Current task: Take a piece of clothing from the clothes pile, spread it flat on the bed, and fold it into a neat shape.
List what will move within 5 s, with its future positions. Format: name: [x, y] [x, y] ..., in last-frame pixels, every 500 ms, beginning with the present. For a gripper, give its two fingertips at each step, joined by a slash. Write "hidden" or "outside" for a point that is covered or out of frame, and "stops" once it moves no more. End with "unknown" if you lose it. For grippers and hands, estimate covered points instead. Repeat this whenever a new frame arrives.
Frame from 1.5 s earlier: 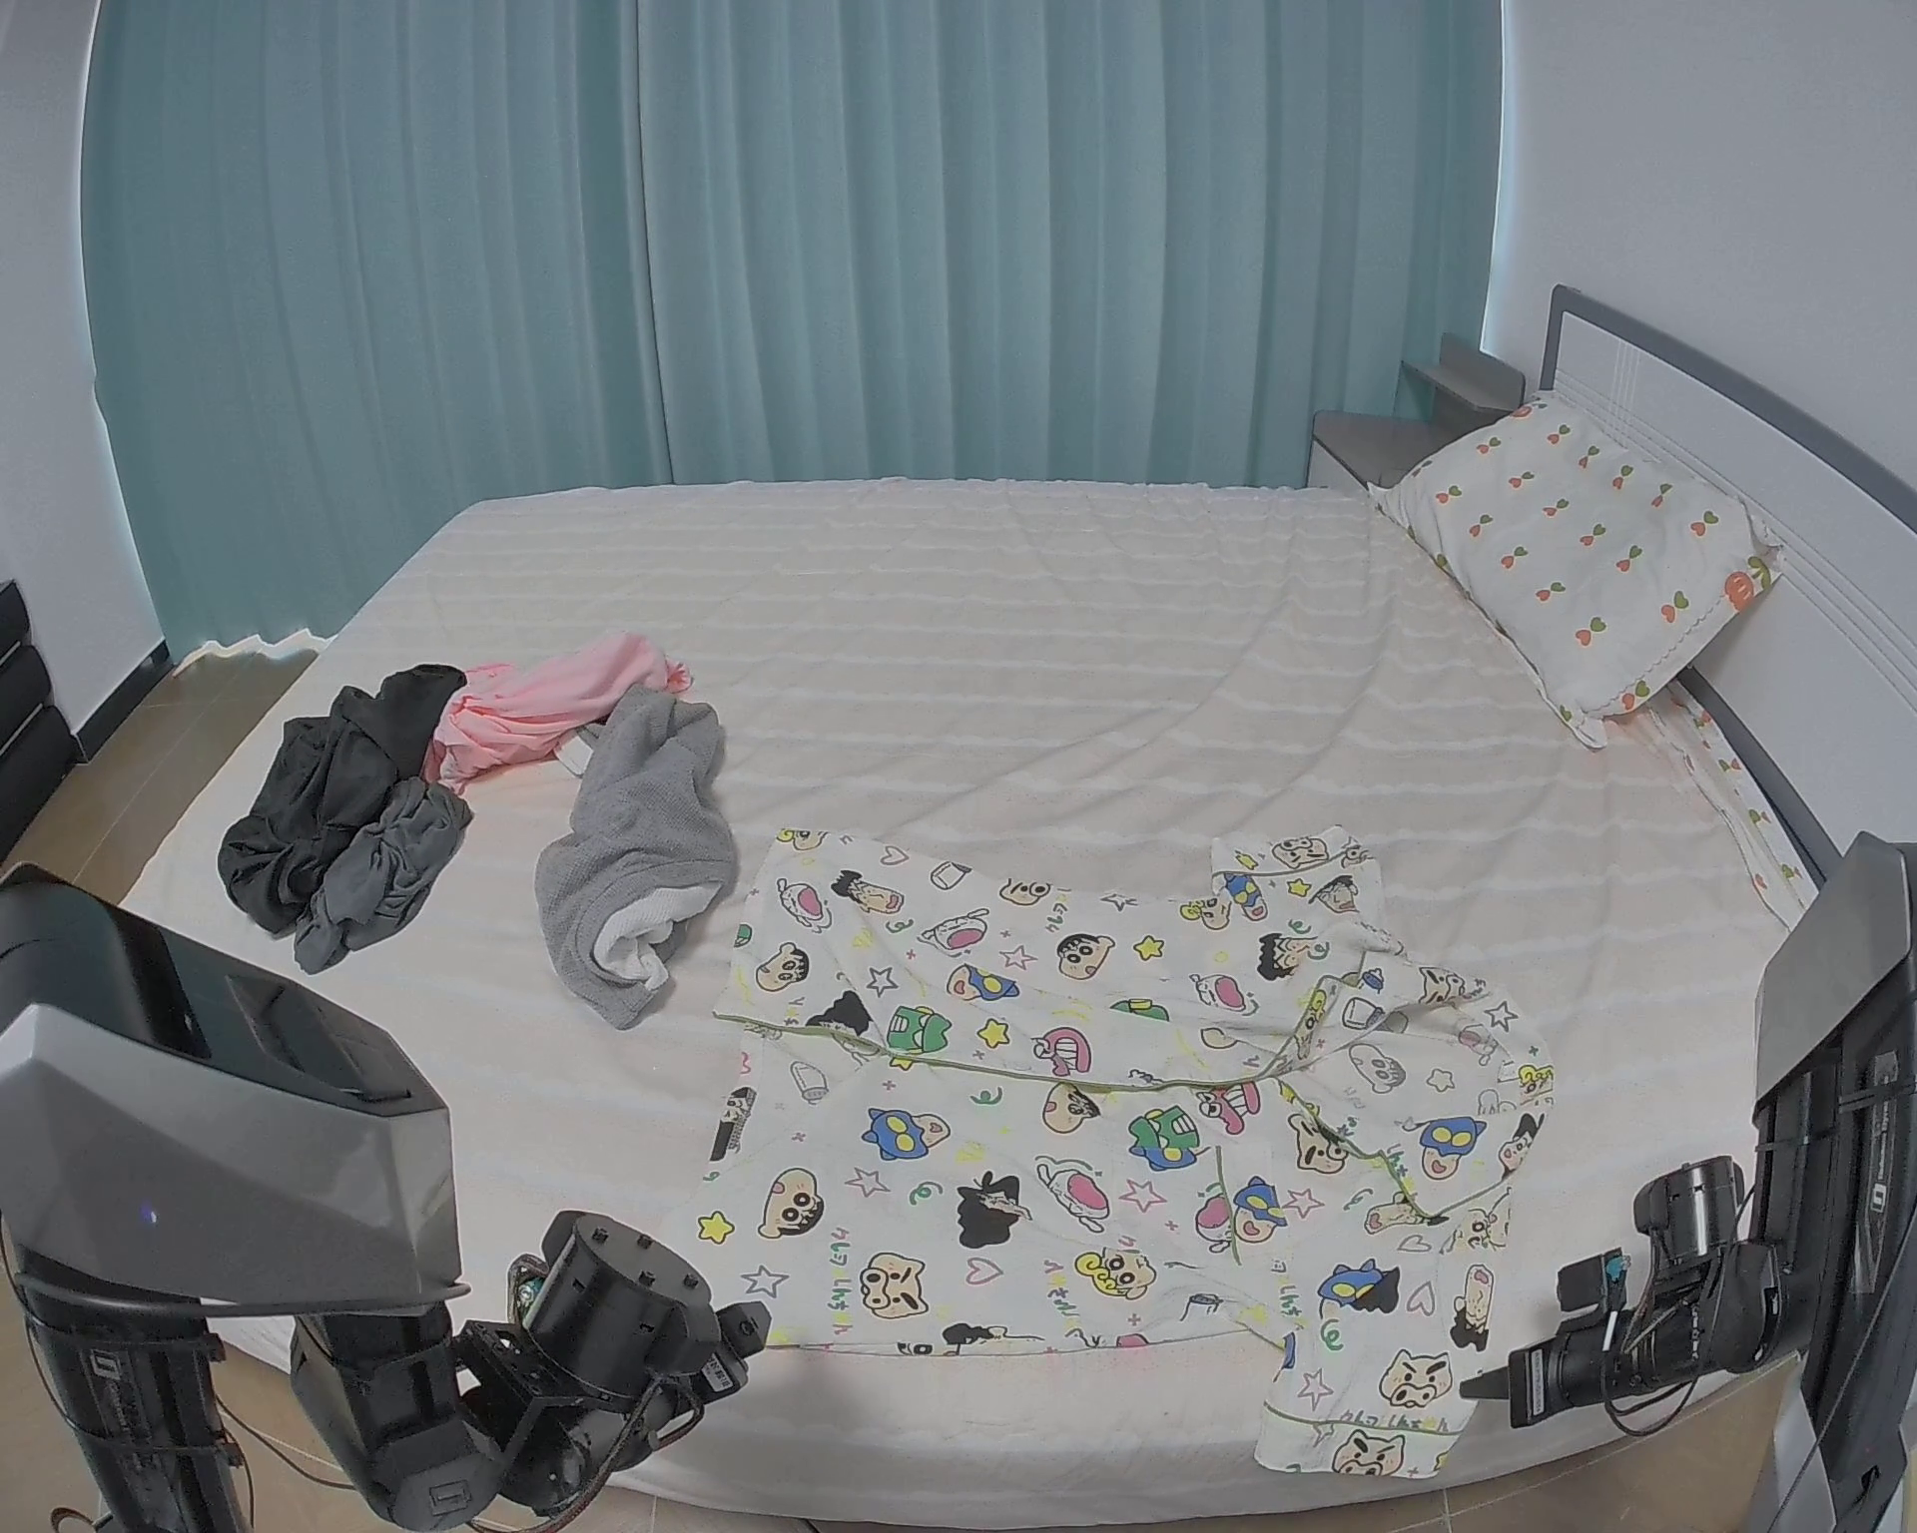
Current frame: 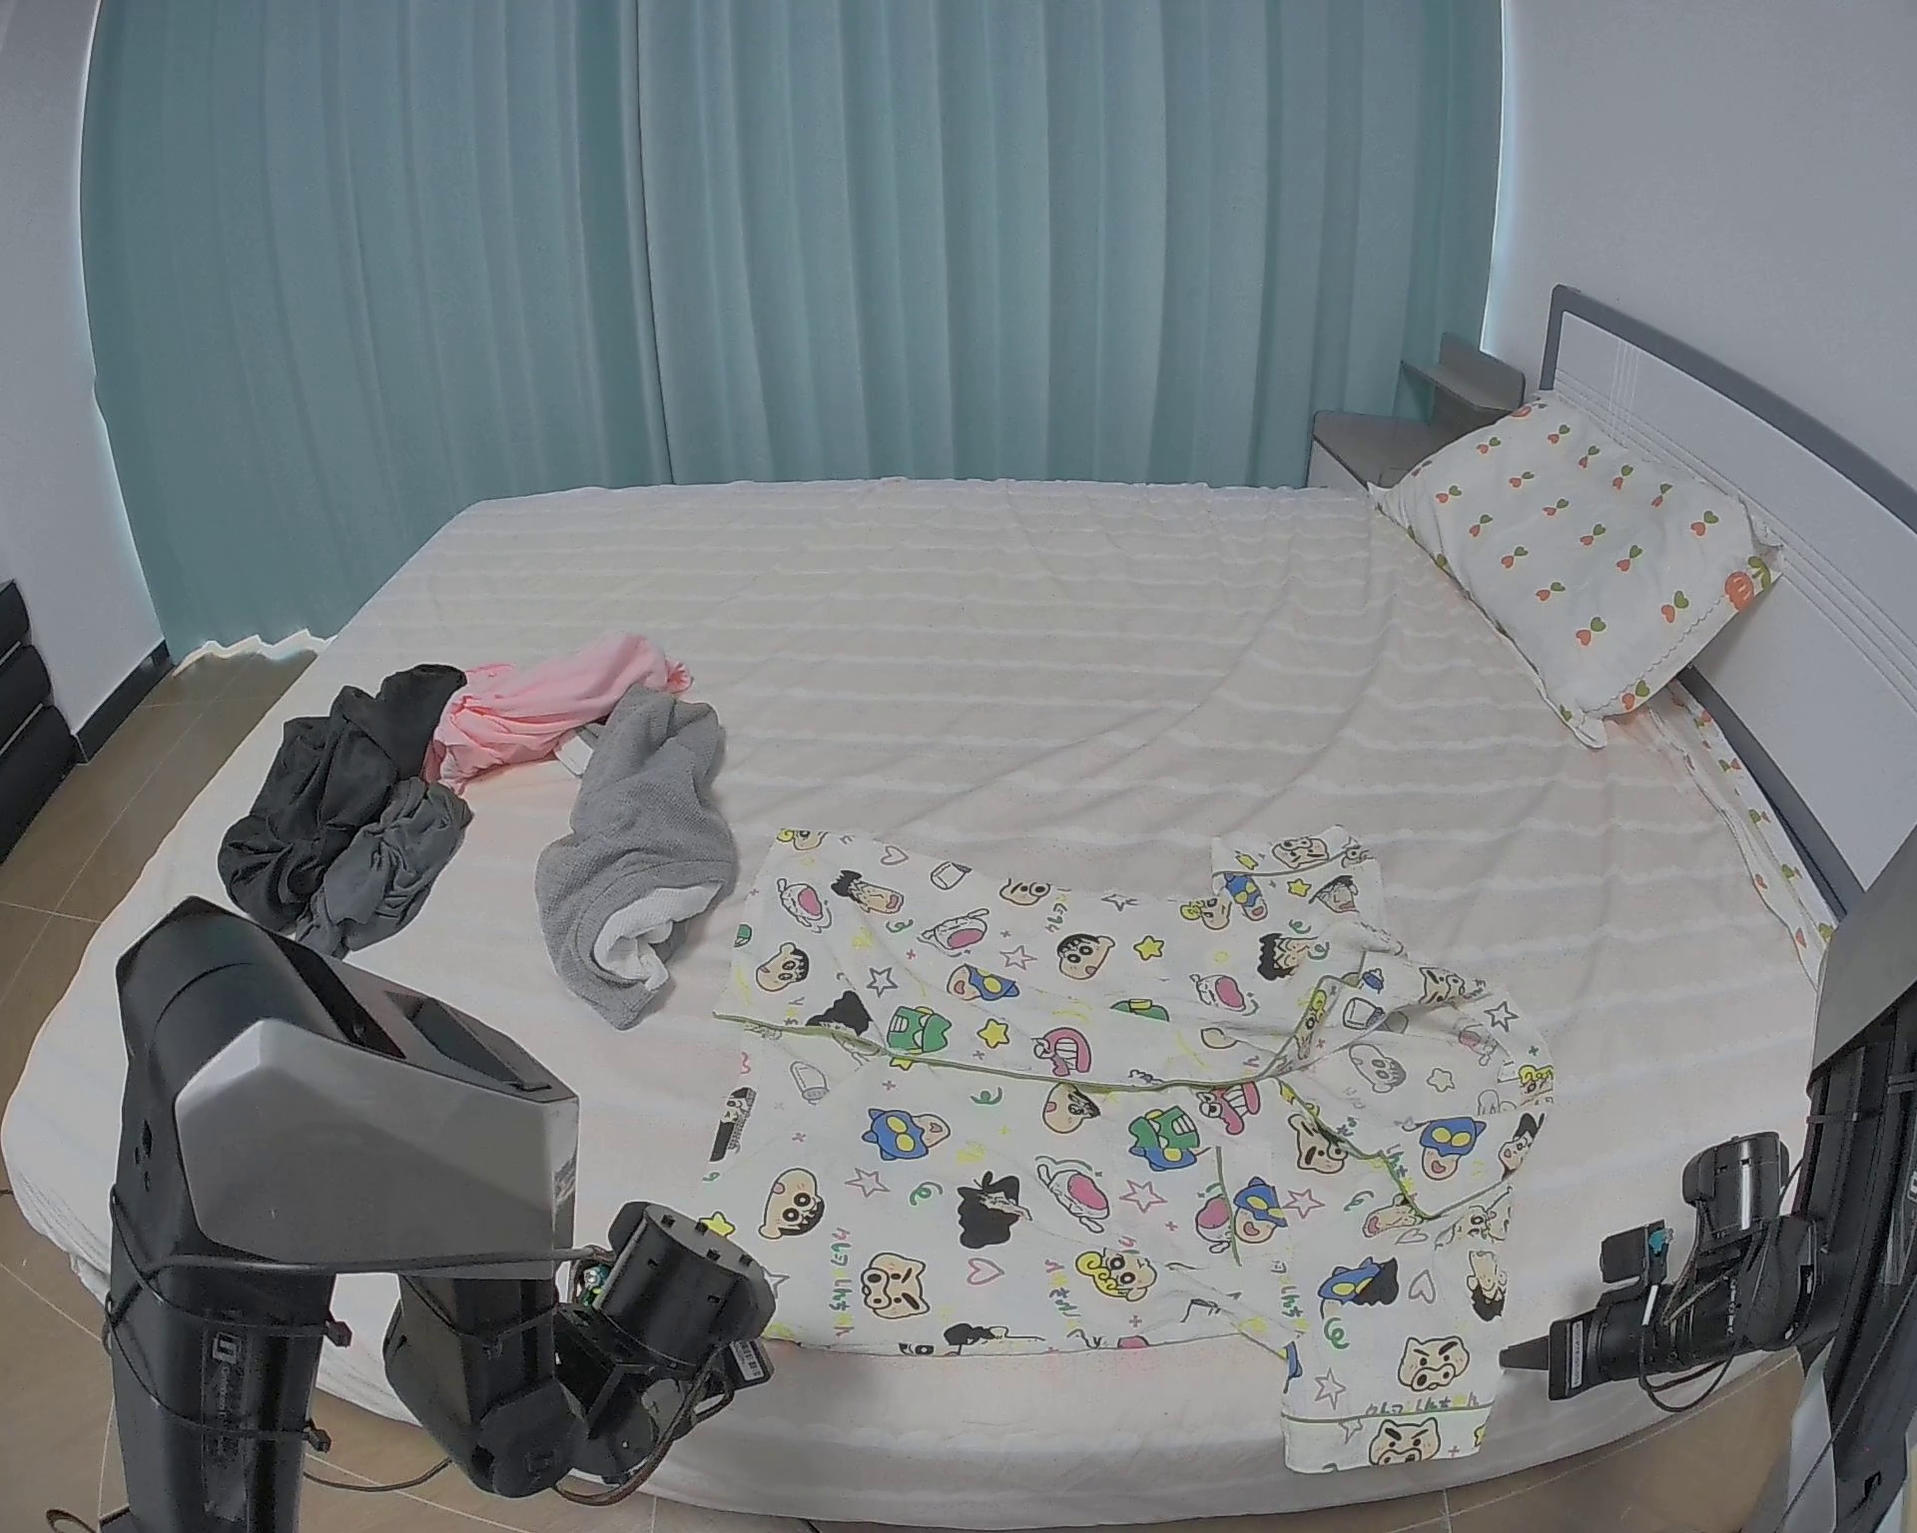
robot's left gripper: [690, 1332]/[697, 1330] [659, 1341]/[666, 1339] [665, 1327]/[671, 1326] [663, 1325]/[670, 1323] [676, 1297]/[683, 1295] [598, 1325]/[716, 1292] [647, 1300]/[775, 1256] [695, 1303]/[760, 1290] [695, 1336]/[701, 1335] [651, 1360]/[657, 1360] [643, 1369]/[649, 1369]
robot's right gripper: [1505, 1362]/[1509, 1361] [1508, 1376]/[1512, 1375] [1476, 1351]/[1530, 1327] [1402, 1368]/[1490, 1315] [1431, 1356]/[1435, 1353] [1428, 1365]/[1432, 1363] [1428, 1367]/[1432, 1365] [1428, 1369]/[1432, 1366] [1429, 1369]/[1433, 1366] [1449, 1406]/[1453, 1404] [1460, 1409]/[1465, 1406]

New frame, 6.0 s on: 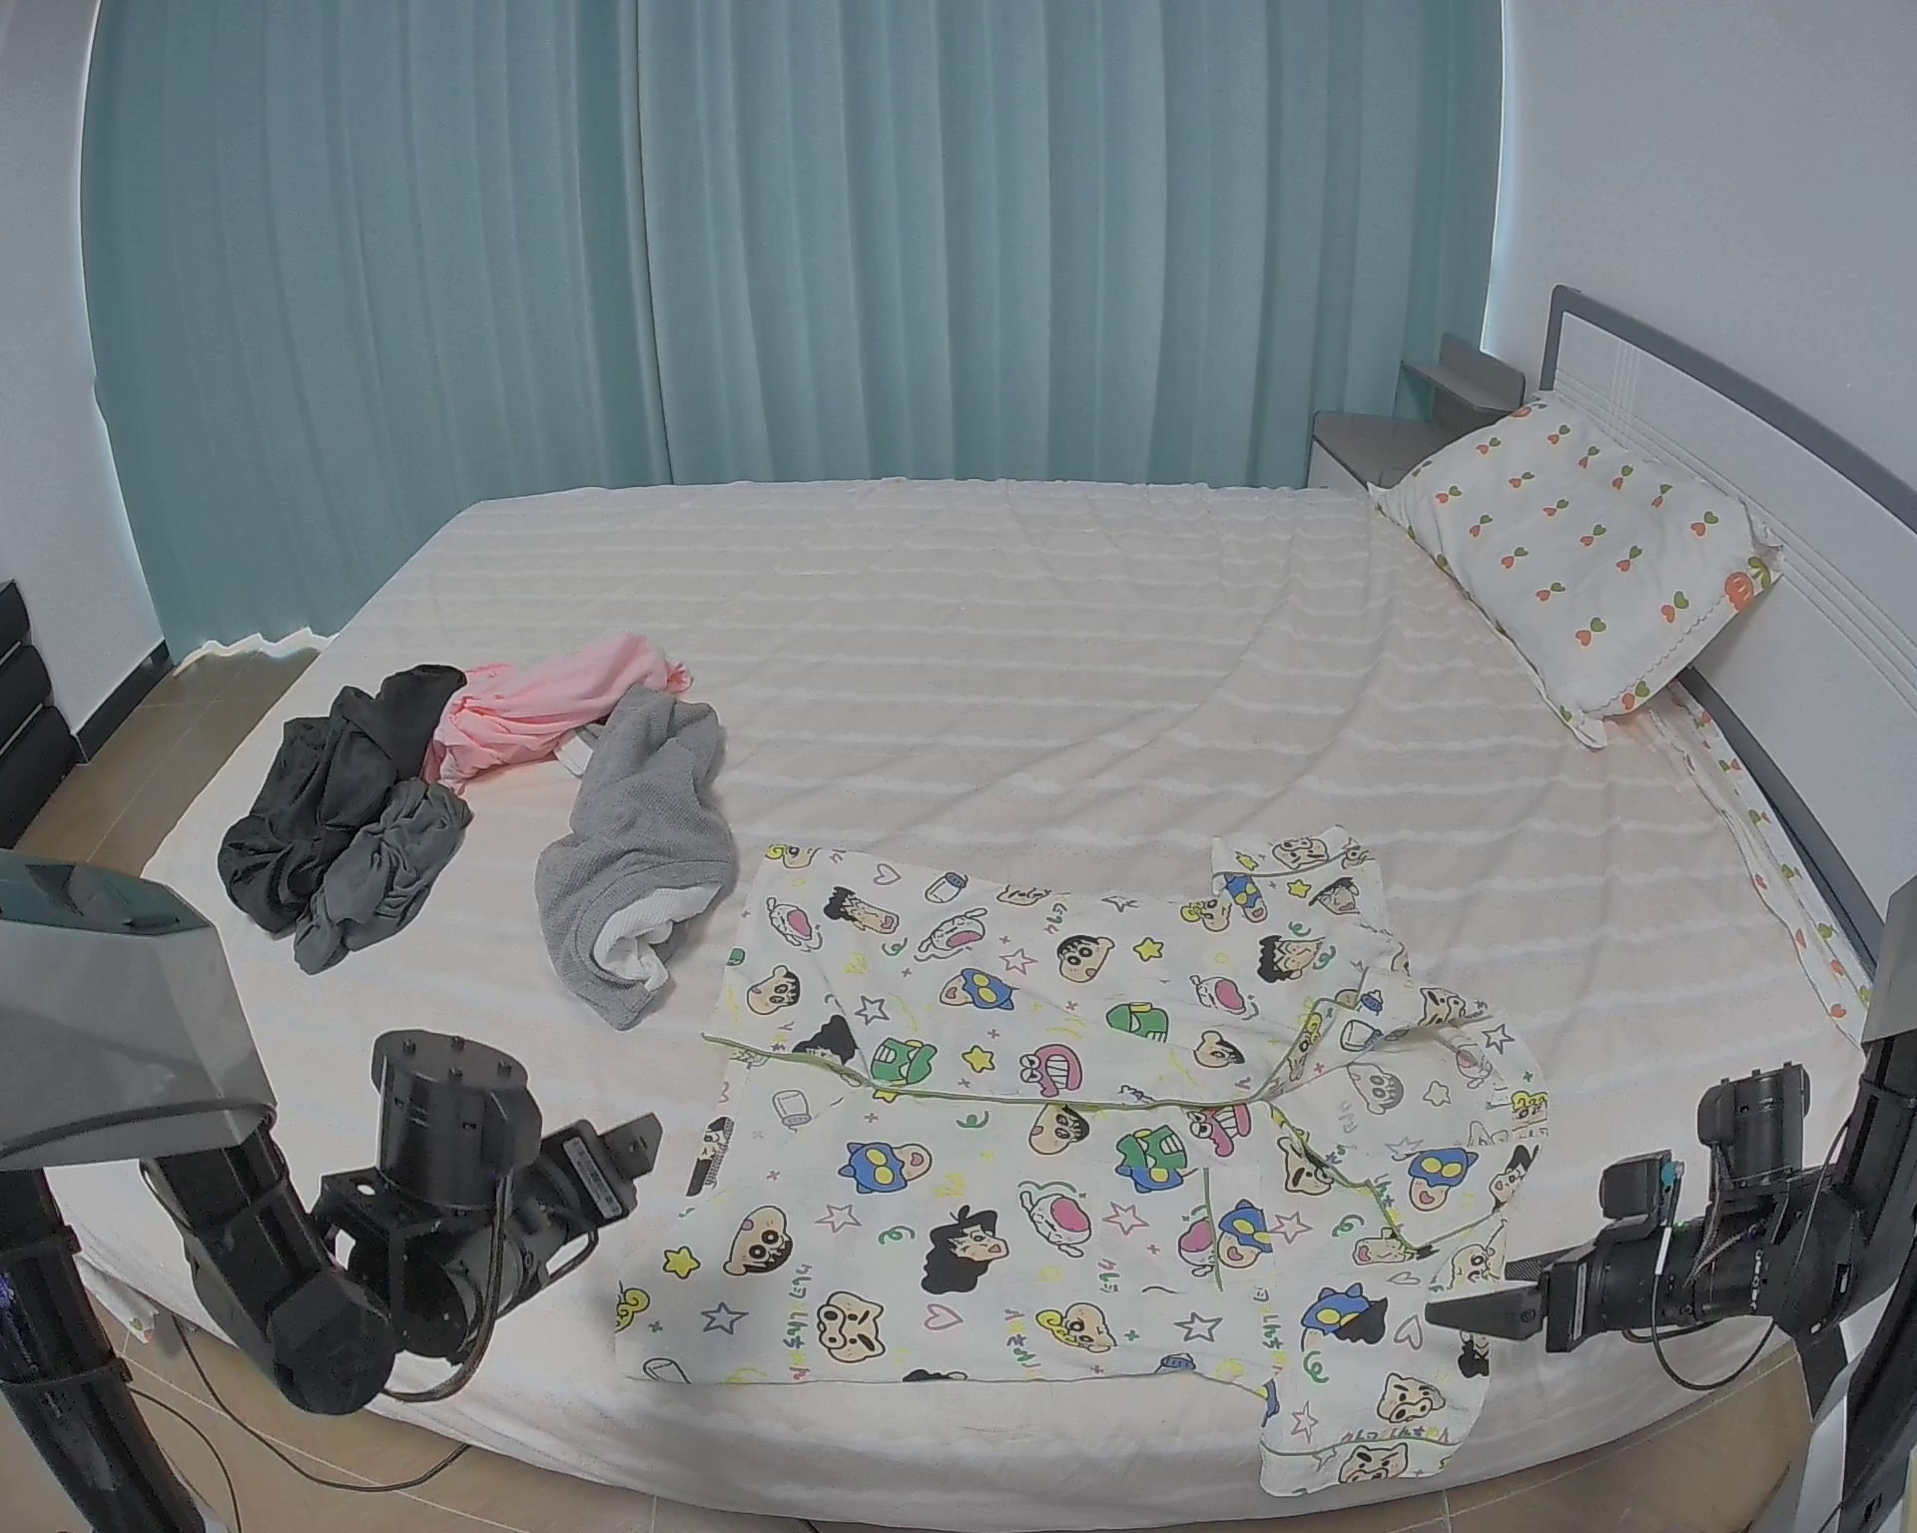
white cartoon-print pajama shirt: [1102, 1144] [1102, 1144] [1102, 1162] [1103, 1196] [1106, 1225] [1102, 1229] [1078, 1240] [1078, 1258] [1078, 1279] stops
robot's left gripper: [522, 1163]/[648, 1102] [563, 1120]/[677, 1041] [584, 1134]/[697, 1056] [593, 1148]/[703, 1067] [607, 1162]/[720, 1084] [608, 1156]/[722, 1078] [615, 1157]/[731, 1079] [618, 1142]/[737, 1069] [610, 1187]/[721, 1120] [624, 1161]/[735, 1106] [638, 1166]/[754, 1121]
robot's right gripper: [1426, 1295]/[1503, 1266] [1393, 1245]/[1464, 1232] [1387, 1234]/[1456, 1231] stops

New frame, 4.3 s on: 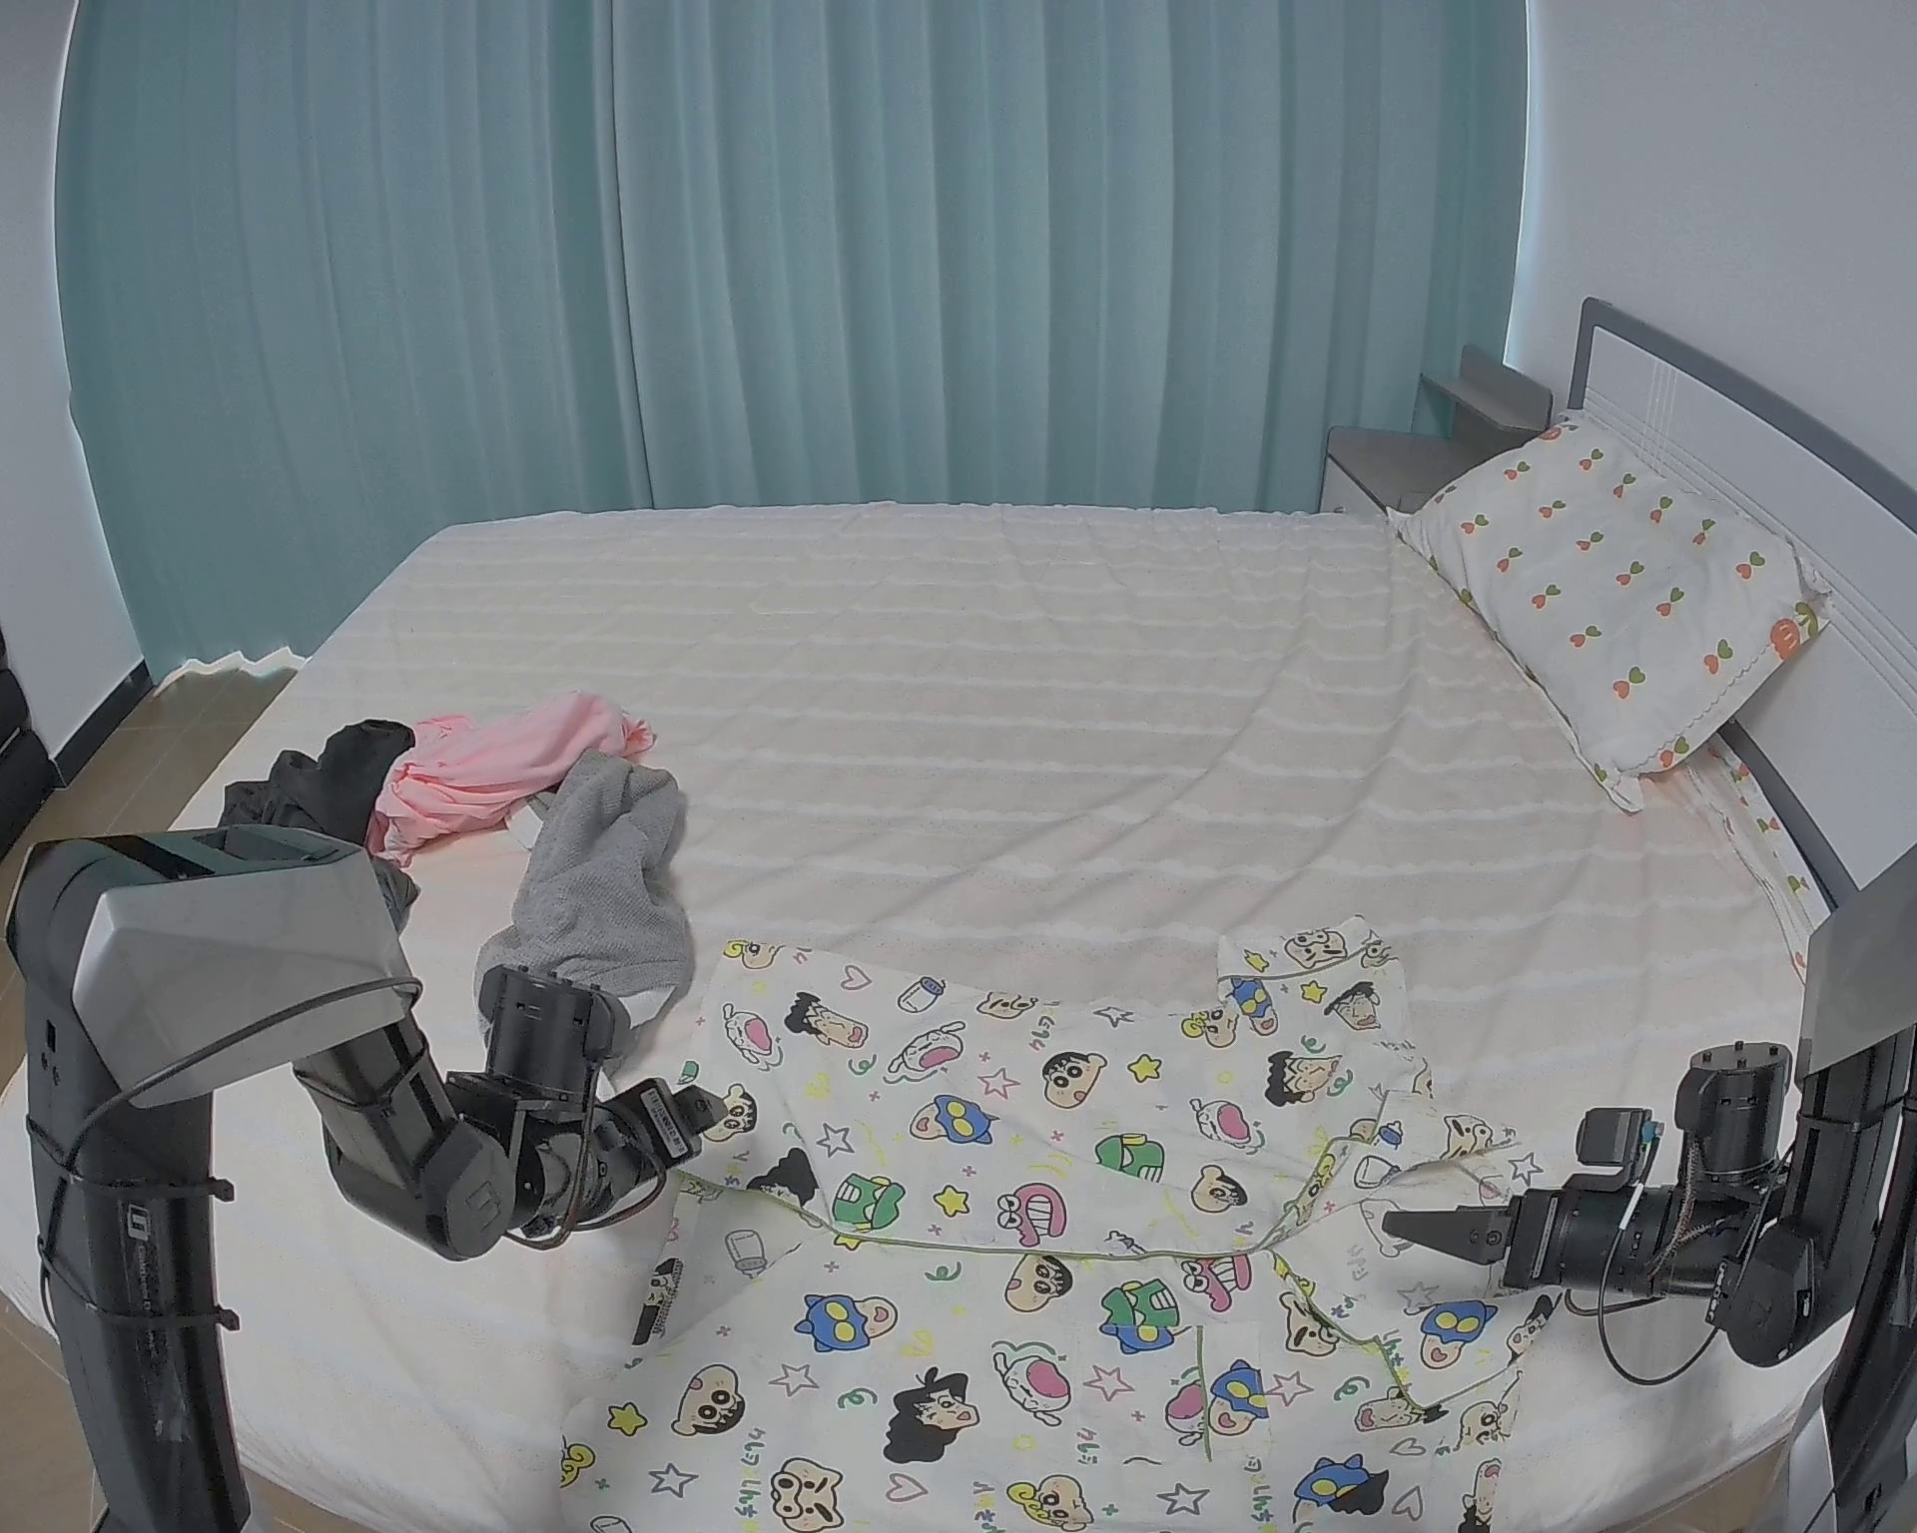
robot's left gripper: [611, 1169]/[722, 1111] [644, 1162]/[757, 1112] [649, 1167]/[749, 1130] [680, 1148]/[685, 1146] [649, 1183]/[655, 1181] [631, 1205]/[637, 1203] [592, 1229]/[654, 1209] [579, 1217]/[694, 1149] [623, 1215]/[728, 1126] [672, 1237]/[778, 1150] [684, 1266]/[796, 1186]
robot's right gripper: [1389, 1220]/[1458, 1217] [1389, 1221]/[1458, 1218] [1388, 1221]/[1458, 1218] [1389, 1221]/[1458, 1217] [1389, 1221]/[1458, 1217] [1389, 1220]/[1458, 1217] [1390, 1219]/[1460, 1216] [1414, 1104]/[1484, 1121] [1401, 921]/[1473, 962] [1368, 904]/[1444, 949] [1321, 938]/[1397, 980]

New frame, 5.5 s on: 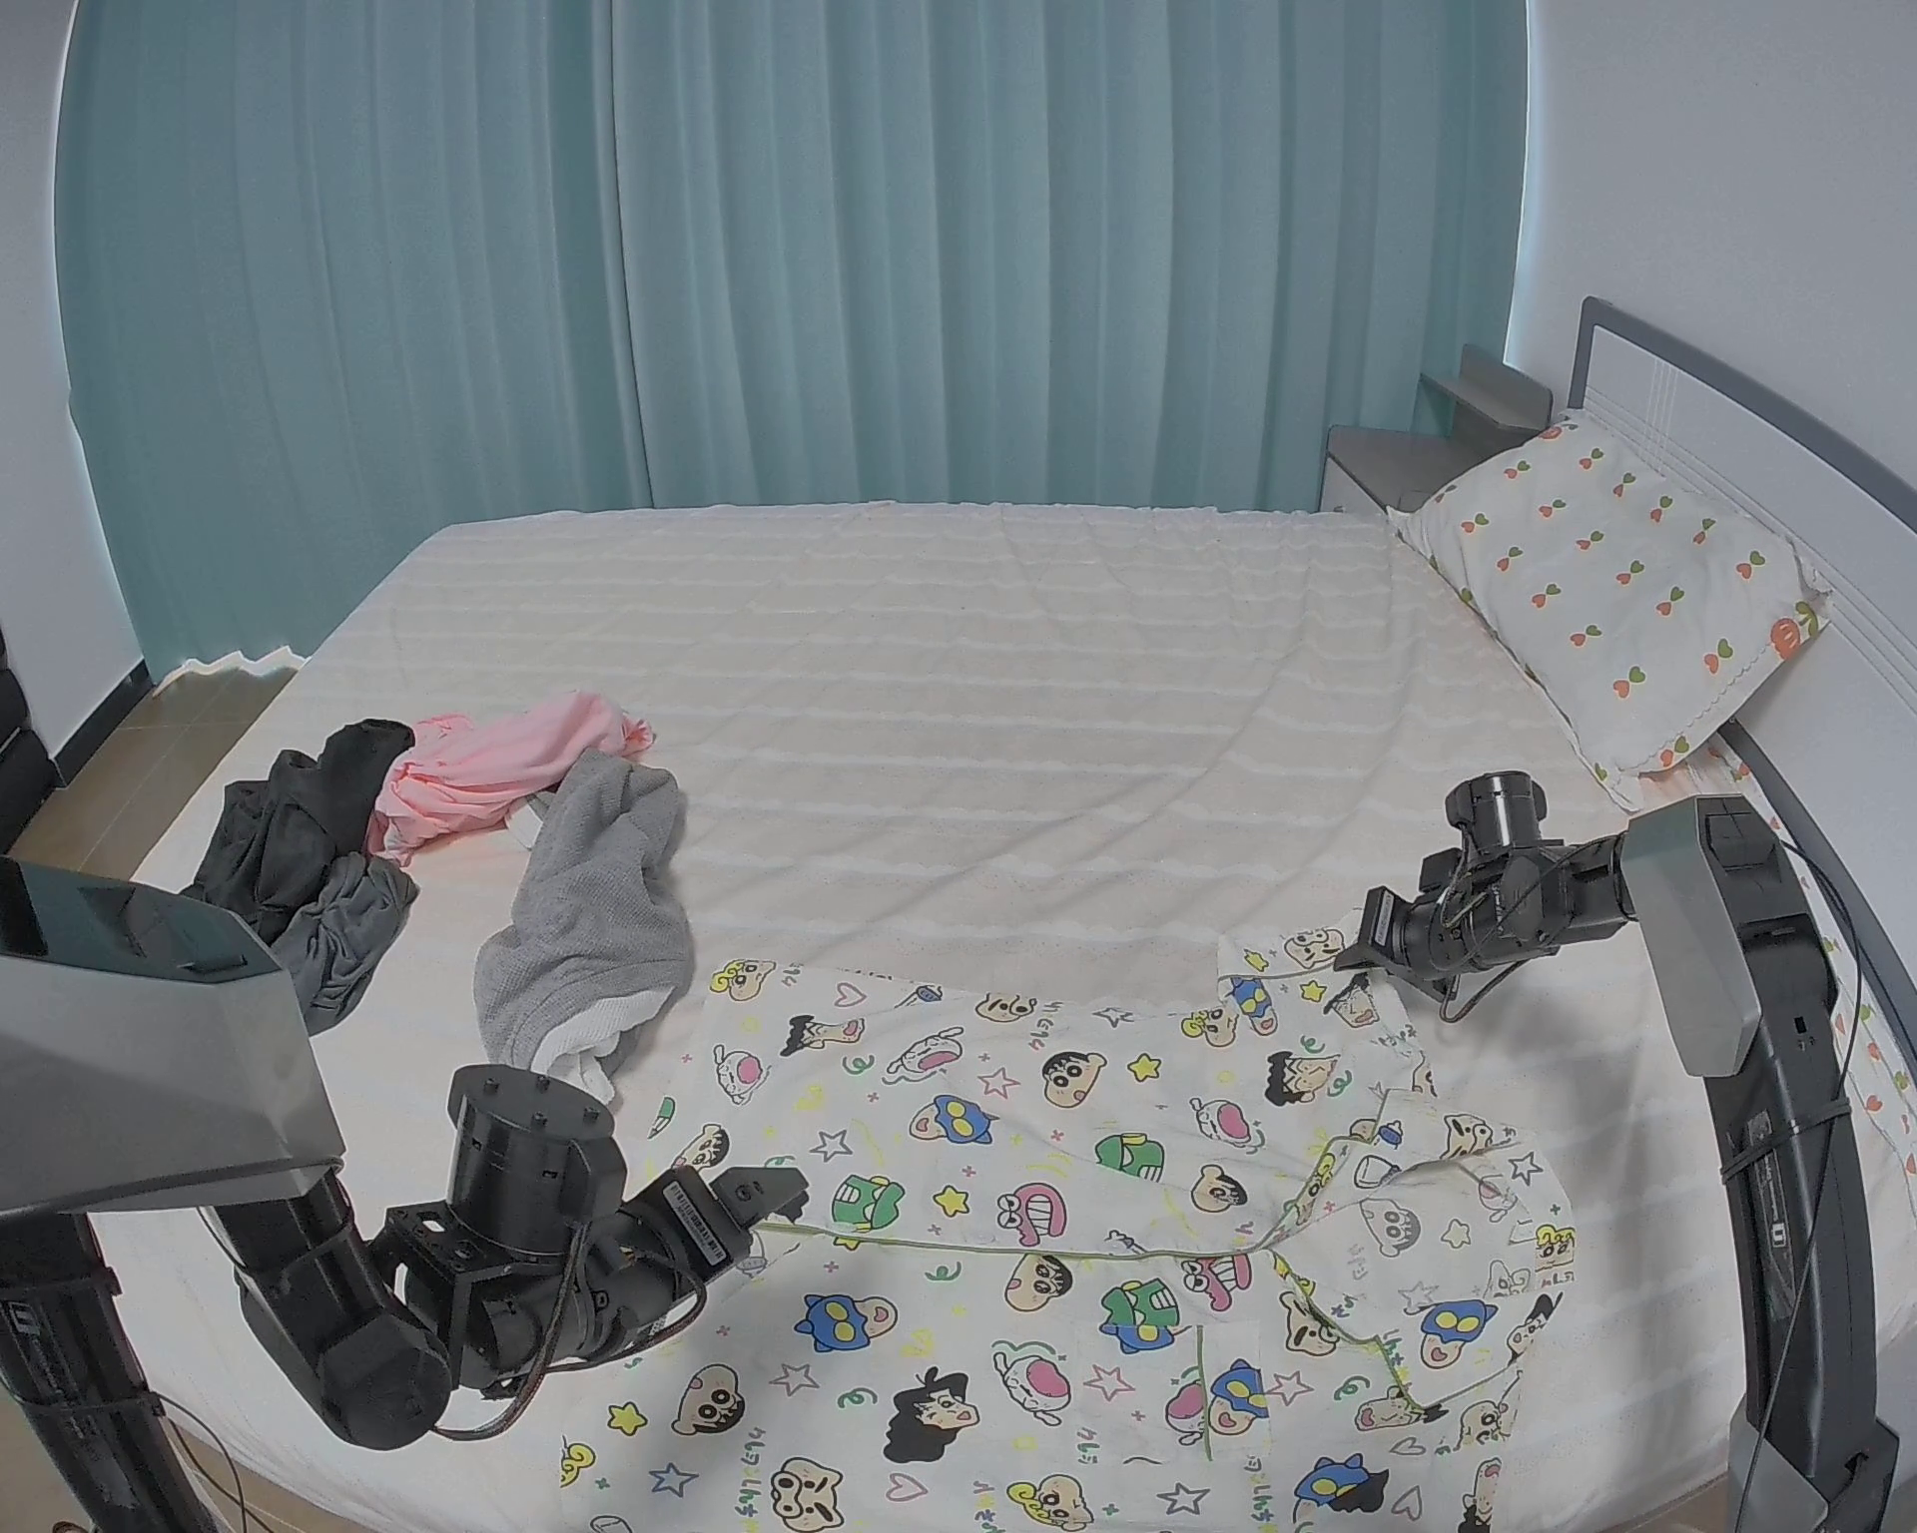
robot's left gripper: [685, 1258]/[794, 1177] [681, 1258]/[789, 1178] [681, 1258]/[789, 1178] [679, 1259]/[786, 1178] [678, 1255]/[785, 1175] [670, 1261]/[779, 1184] [608, 1357]/[735, 1310] [601, 1354]/[732, 1311] [587, 1387]/[722, 1347] [616, 1372]/[743, 1311] [703, 1398]/[839, 1336]
robot's right gripper: [1343, 963]/[1346, 965] [1361, 918]/[1364, 920] [1373, 920]/[1376, 922] [1386, 878]/[1432, 915] [1383, 913]/[1455, 966] [1354, 1049]/[1431, 1086] [1333, 1178]/[1411, 1190] [1331, 1189]/[1409, 1198] [1331, 1189]/[1409, 1198] [1332, 1187]/[1409, 1196] [1332, 1175]/[1408, 1180]

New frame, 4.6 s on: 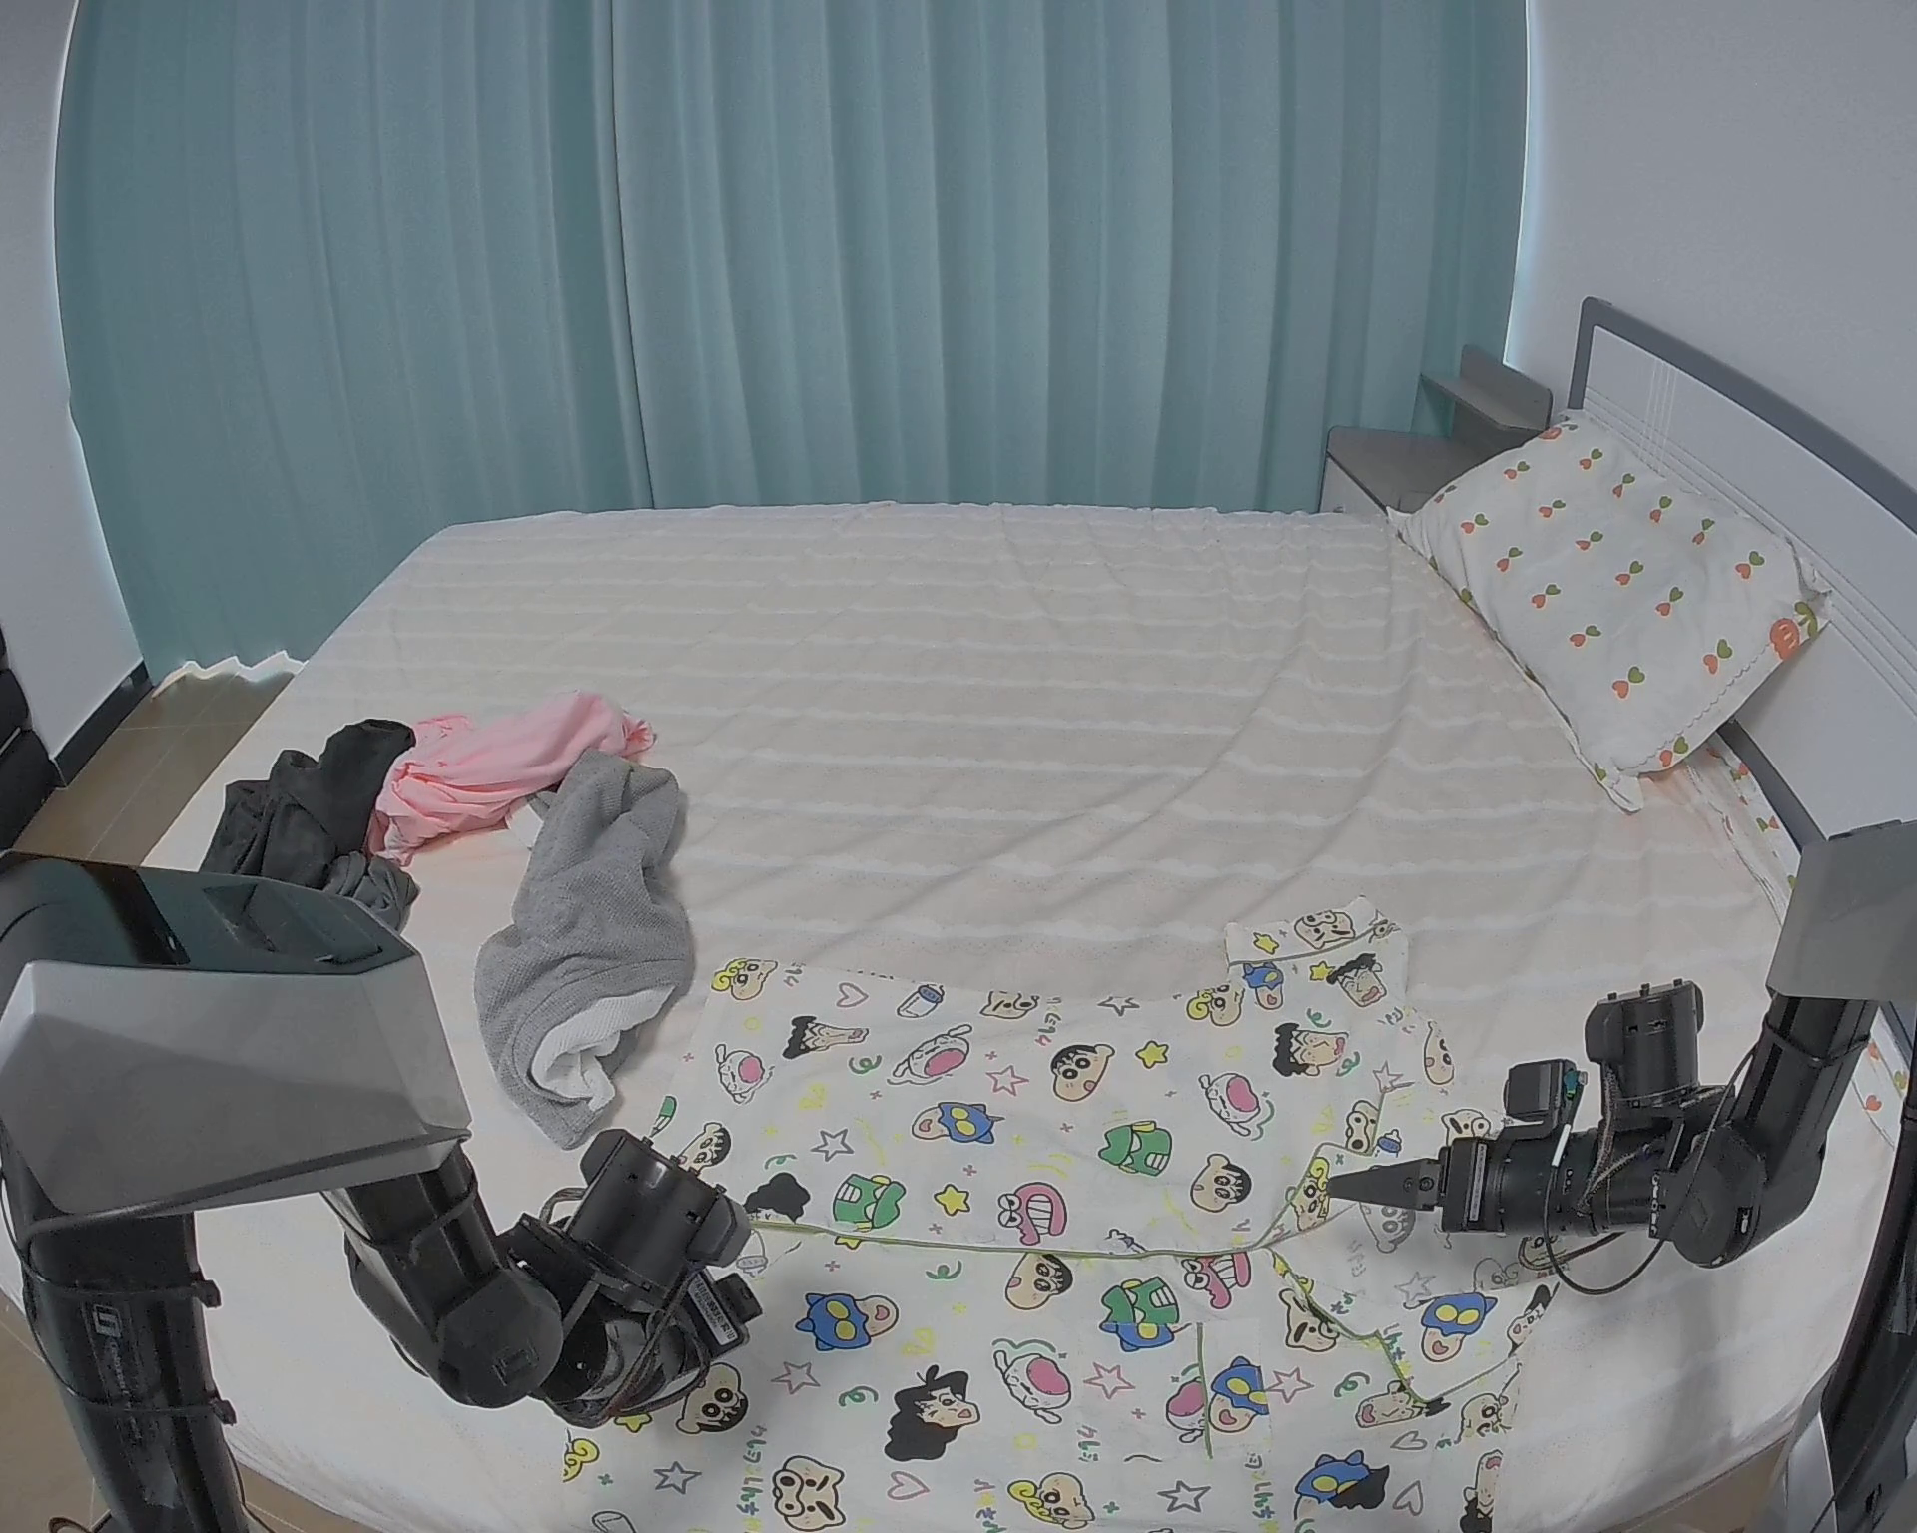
robot's left gripper: [624, 1372]/[753, 1309] [726, 1408]/[866, 1347] [738, 1424]/[876, 1353] [679, 1374]/[813, 1303] [593, 1340]/[725, 1294] [622, 1369]/[761, 1338] [699, 1386]/[846, 1350] [758, 1399]/[909, 1366] [619, 1333]/[759, 1304] [611, 1359]/[754, 1343] [613, 1372]/[749, 1323]

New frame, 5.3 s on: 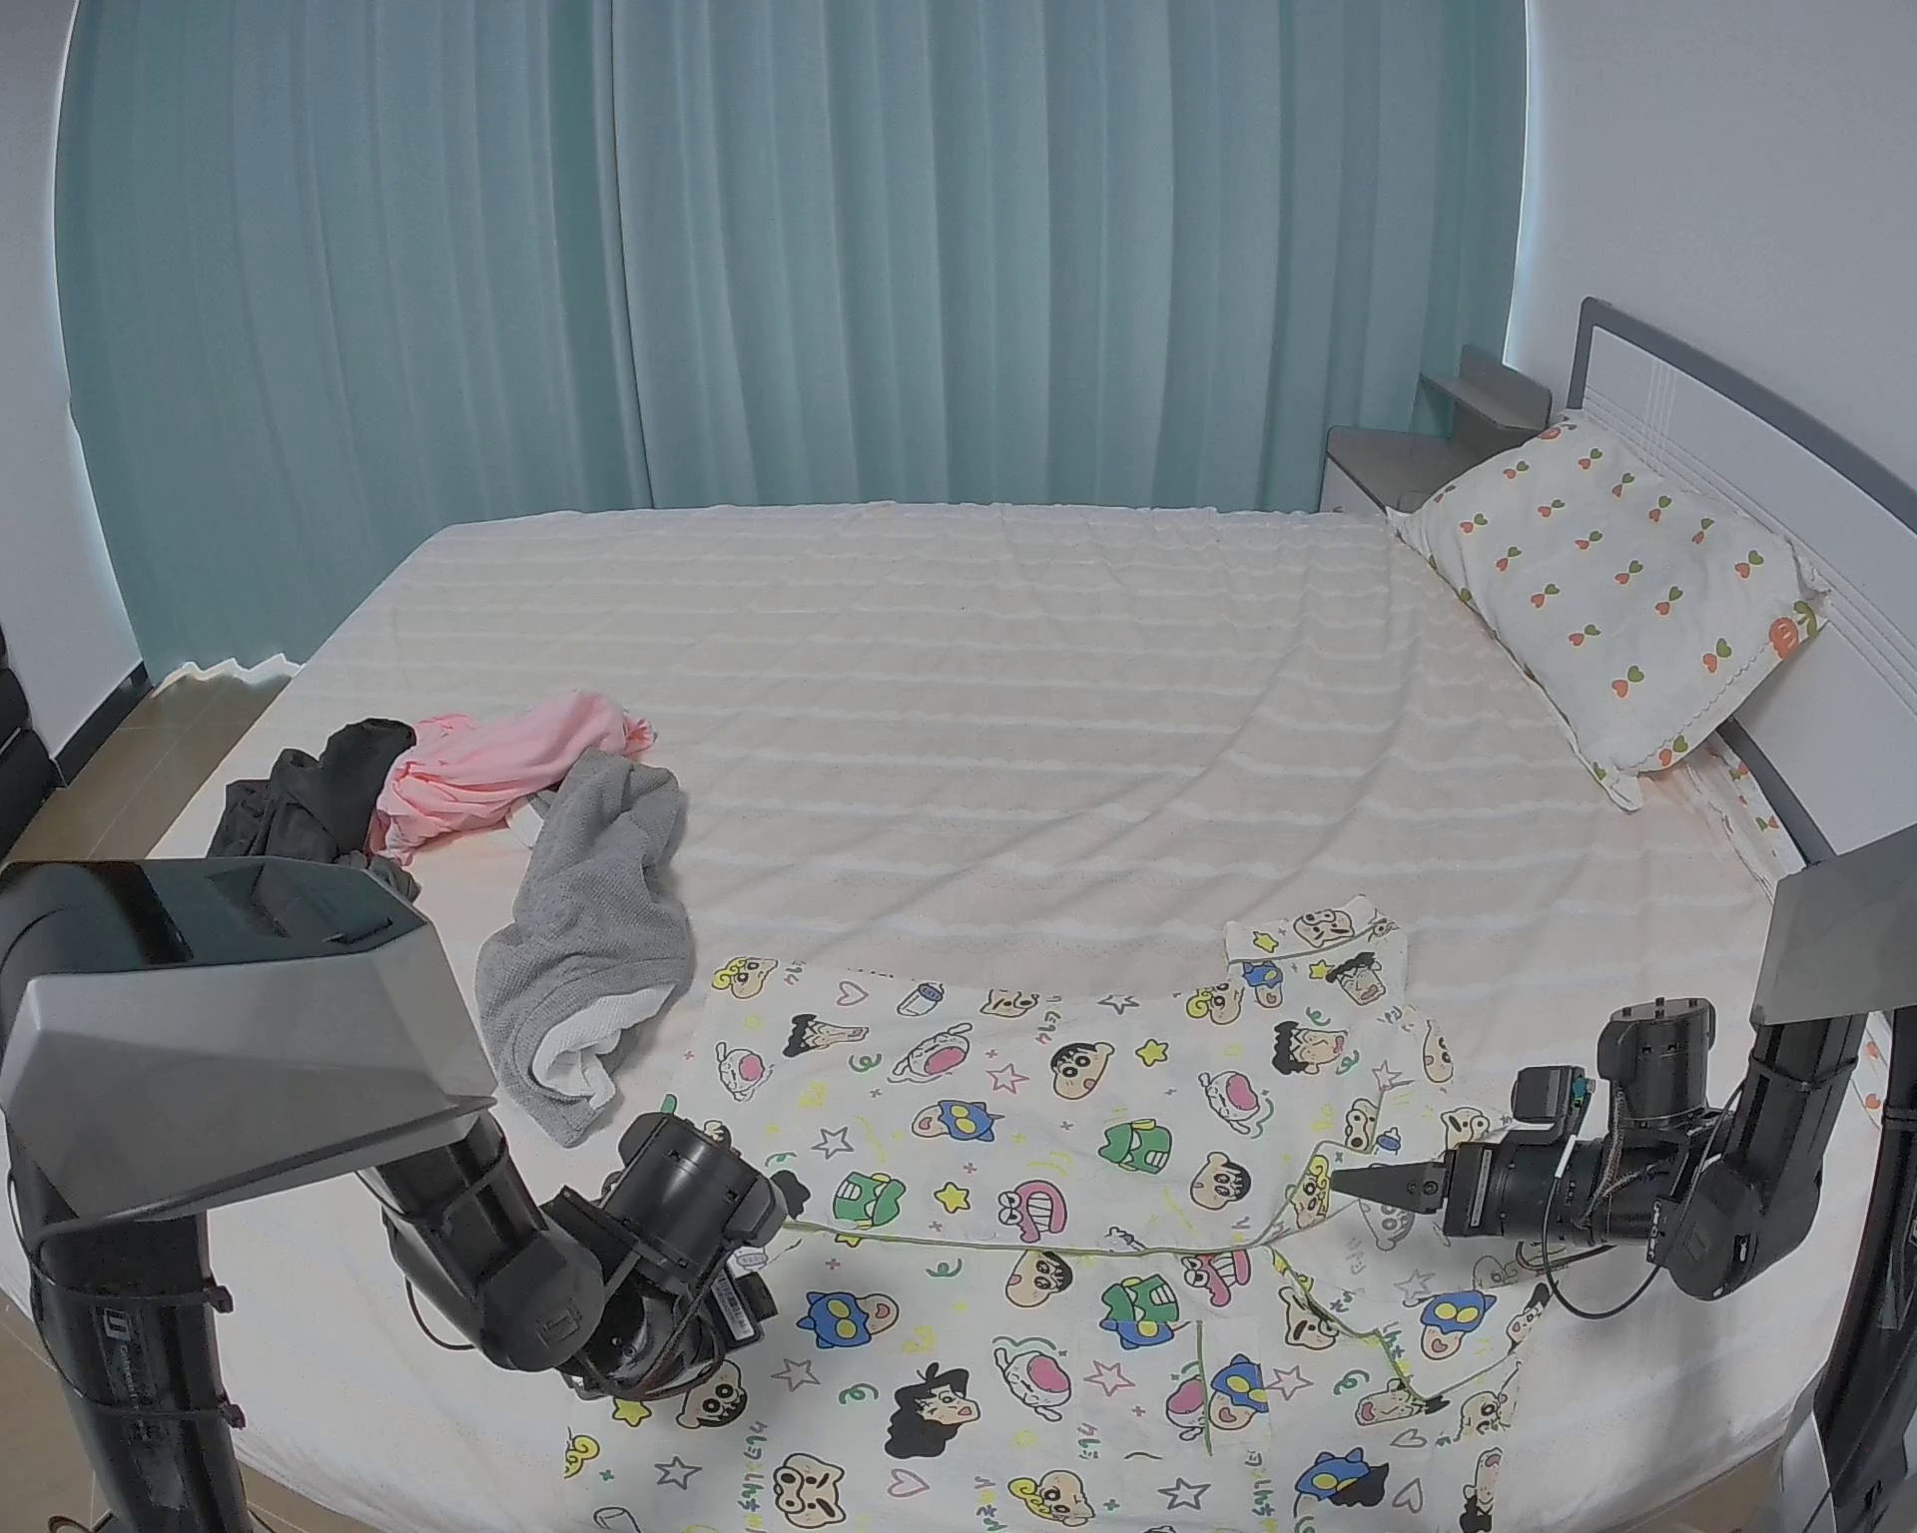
robot's left gripper: [614, 1356]/[749, 1305] [600, 1344]/[723, 1277] [593, 1359]/[722, 1306] [642, 1397]/[792, 1370] [693, 1403]/[854, 1392] [754, 1409]/[914, 1387] [824, 1372]/[831, 1371] [746, 1312]/[753, 1311] [630, 1262]/[638, 1263] [547, 1214]/[704, 1218] [603, 1303]/[763, 1269]
robot's right gripper: [1335, 1177]/[1411, 1180] [1336, 1178]/[1411, 1181] [1336, 1179]/[1411, 1182] [1336, 1180]/[1411, 1183] [1336, 1180]/[1412, 1183] [1337, 1179]/[1412, 1182] [1337, 1181]/[1412, 1184] [1337, 1181]/[1412, 1184] [1336, 1186]/[1412, 1189] [1340, 1199]/[1417, 1197] [1342, 1218]/[1420, 1209]

